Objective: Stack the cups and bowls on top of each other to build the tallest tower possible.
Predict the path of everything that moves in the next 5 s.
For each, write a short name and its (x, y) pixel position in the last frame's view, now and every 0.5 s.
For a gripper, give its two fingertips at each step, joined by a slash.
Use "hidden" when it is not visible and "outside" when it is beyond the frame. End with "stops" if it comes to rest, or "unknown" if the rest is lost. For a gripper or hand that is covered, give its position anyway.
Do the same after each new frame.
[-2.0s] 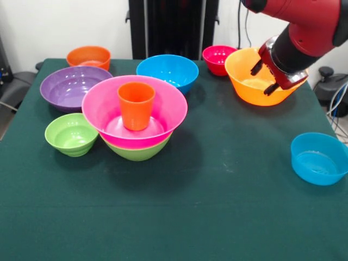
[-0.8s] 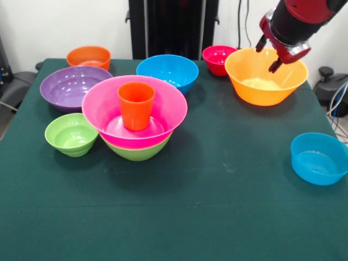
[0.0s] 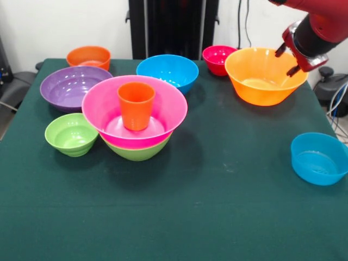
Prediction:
red robot gripper: (277, 55)/(289, 75) (274, 66)/(285, 85) (266, 82)/(279, 97) (264, 87)/(277, 102) (263, 84)/(275, 100) (268, 62)/(279, 80) (281, 28)/(291, 49) (289, 14)/(301, 35) (289, 16)/(302, 38) (293, 37)/(308, 57) (296, 57)/(313, 76)

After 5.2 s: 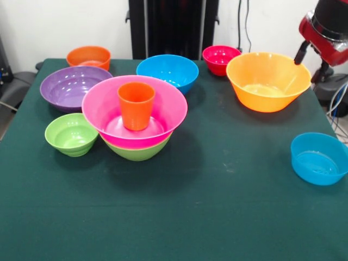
red robot gripper: (297, 63)/(314, 83) (297, 75)/(315, 94) (293, 86)/(309, 106) (293, 99)/(300, 107) (290, 100)/(295, 106) (288, 90)/(302, 106) (290, 87)/(307, 107) (290, 86)/(307, 107) (282, 81)/(297, 102) (269, 76)/(283, 96) (262, 80)/(275, 99)

